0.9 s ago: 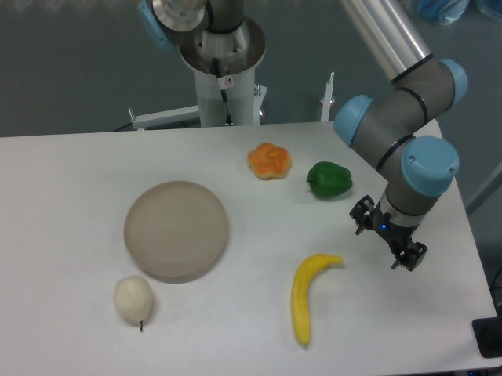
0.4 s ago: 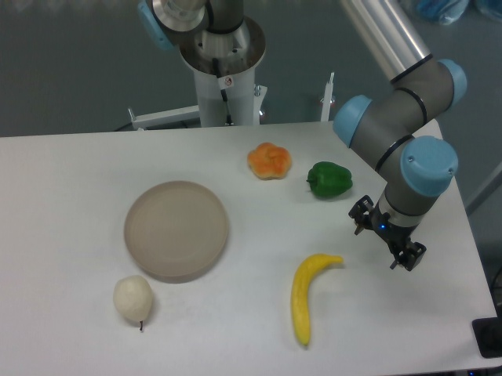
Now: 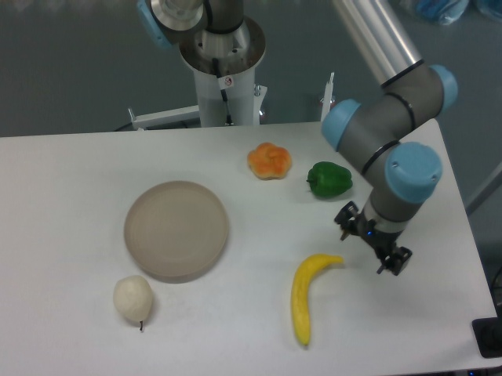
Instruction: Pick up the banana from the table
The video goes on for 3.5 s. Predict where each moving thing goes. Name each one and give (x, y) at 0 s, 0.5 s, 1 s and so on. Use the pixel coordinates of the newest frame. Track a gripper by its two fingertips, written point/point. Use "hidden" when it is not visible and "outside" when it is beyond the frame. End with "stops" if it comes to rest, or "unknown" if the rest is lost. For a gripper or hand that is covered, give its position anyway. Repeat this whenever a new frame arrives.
yellow banana: (307, 291) (307, 291) (307, 291) (307, 291) (313, 290) (340, 284) (361, 273) (370, 266)
gripper: (384, 268)/(351, 237) (340, 285)/(303, 259) (328, 297)/(287, 281) (315, 286)/(278, 273) (306, 283)/(303, 282) (330, 278)/(327, 276) (362, 261)/(359, 259) unknown

